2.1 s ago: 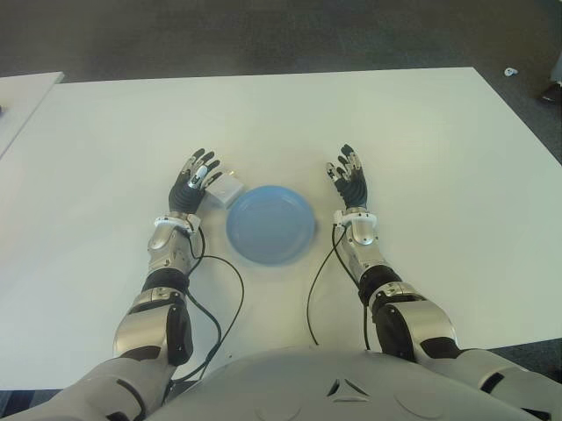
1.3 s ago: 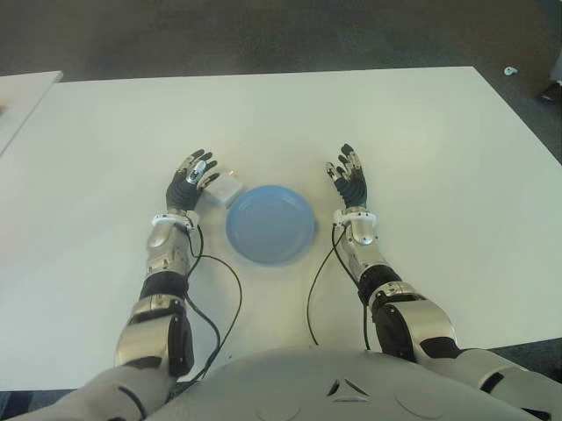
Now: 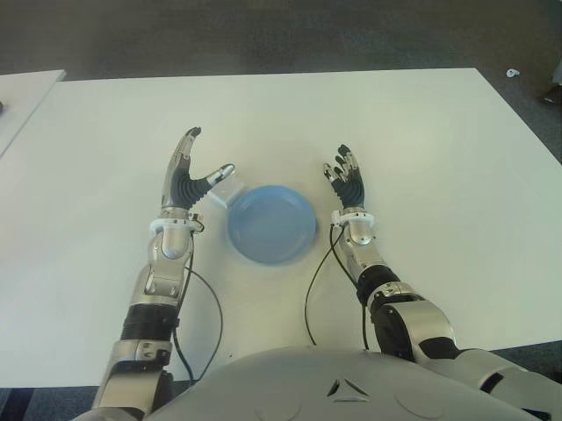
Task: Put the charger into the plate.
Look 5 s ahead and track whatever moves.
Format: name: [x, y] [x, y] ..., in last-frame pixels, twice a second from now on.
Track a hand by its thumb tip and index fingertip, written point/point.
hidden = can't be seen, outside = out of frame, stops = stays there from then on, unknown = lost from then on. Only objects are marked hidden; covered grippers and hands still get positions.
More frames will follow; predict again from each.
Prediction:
left robot hand: [233, 167]/[198, 129] [245, 192]/[219, 146] [245, 200]/[225, 153] [247, 202]/[226, 156] [246, 203]/[226, 158] [245, 201]/[224, 160] [245, 201]/[223, 163] [244, 197]/[221, 162] [243, 193]/[219, 161] [242, 189]/[216, 160] [241, 186]/[214, 158]

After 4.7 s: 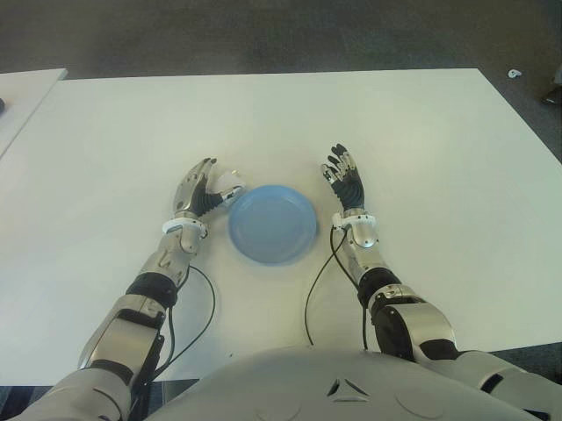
white charger: [227, 189] [227, 189] [227, 189] [227, 190] [227, 192] [226, 195] [226, 197] [226, 200] [223, 200] [213, 195] [204, 190]
left robot hand: [241, 188]/[215, 160] [241, 186]/[214, 157] [240, 183]/[212, 155] [240, 182]/[211, 153] [239, 185]/[211, 153] [238, 187]/[211, 153] [238, 190]/[211, 153] [238, 193]/[212, 156] [238, 194]/[212, 157] [228, 188]/[195, 151] [220, 182]/[184, 146]

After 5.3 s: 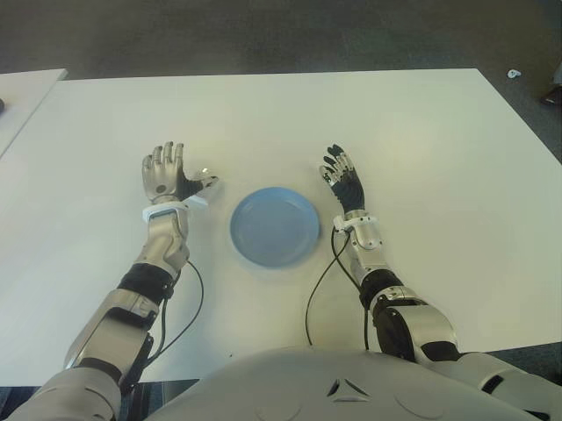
white charger: [201, 188] [190, 186] [188, 186] [188, 186] [189, 187] [190, 188] [192, 189] stops
left robot hand: [217, 178]/[181, 144] [206, 174]/[168, 139] [208, 166]/[169, 131] [212, 162]/[174, 126] [215, 162]/[178, 126] [222, 160]/[188, 137] [229, 161]/[200, 153] [226, 162]/[198, 153] [227, 166]/[198, 155] [228, 172]/[198, 157] [228, 174]/[199, 153]

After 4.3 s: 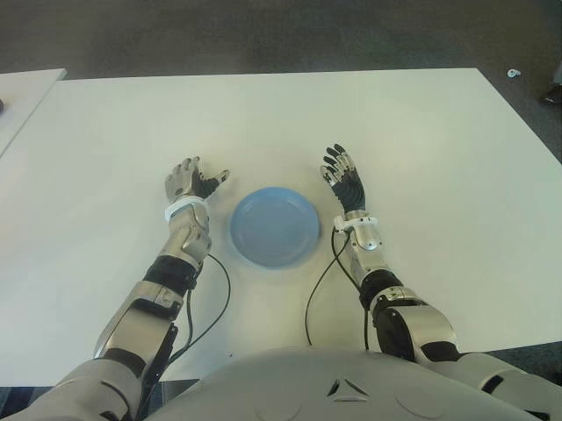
left robot hand: [228, 172]/[198, 158] [228, 173]/[199, 155] [228, 175]/[200, 151] [227, 171]/[199, 145] [226, 173]/[199, 147] [219, 186]/[193, 161] [212, 195]/[187, 171] [205, 199]/[179, 176] [202, 203]/[177, 181] [203, 206]/[178, 183] [205, 209]/[180, 185]

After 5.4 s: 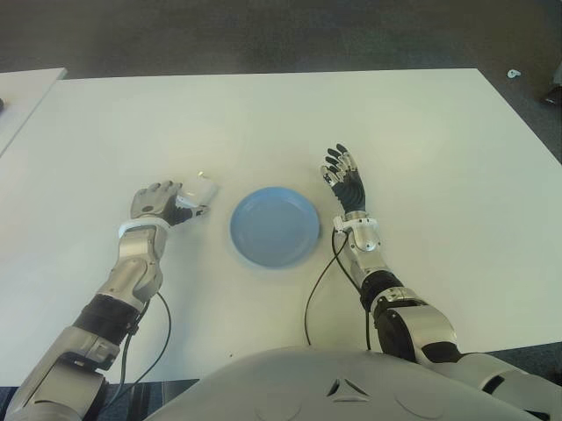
white charger: [197, 192] [198, 193] [199, 192] [200, 191] [200, 189] [199, 187] [199, 186] [200, 185] [202, 171] [223, 216] [209, 239]
blue plate: [275, 227] [275, 227] [275, 227] [275, 227] [275, 227] [275, 227] [275, 227] [275, 227] [275, 227] [273, 218] [300, 232]
left robot hand: [207, 209]/[181, 184] [209, 210]/[182, 185] [211, 209]/[183, 183] [212, 206]/[183, 180] [213, 203]/[183, 177] [212, 201]/[182, 176] [214, 197]/[183, 178] [217, 188]/[185, 175] [220, 163]/[185, 152] [231, 171]/[204, 147] [235, 178]/[213, 151]

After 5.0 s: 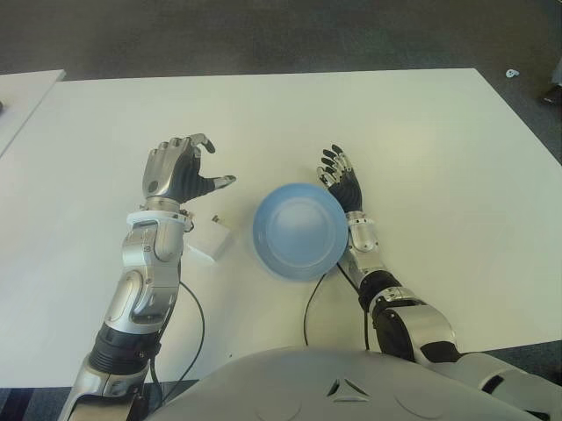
blue plate: [300, 232] [271, 253] [270, 261] stops
left robot hand: [235, 178]/[213, 151] [245, 181]/[224, 153] [251, 185]/[232, 156] [245, 191]/[228, 161] [238, 200]/[221, 165] [225, 218]/[207, 171] [212, 230]/[191, 179] [209, 236]/[184, 189] [210, 243]/[184, 196] [212, 244]/[187, 197] [215, 238]/[192, 191]

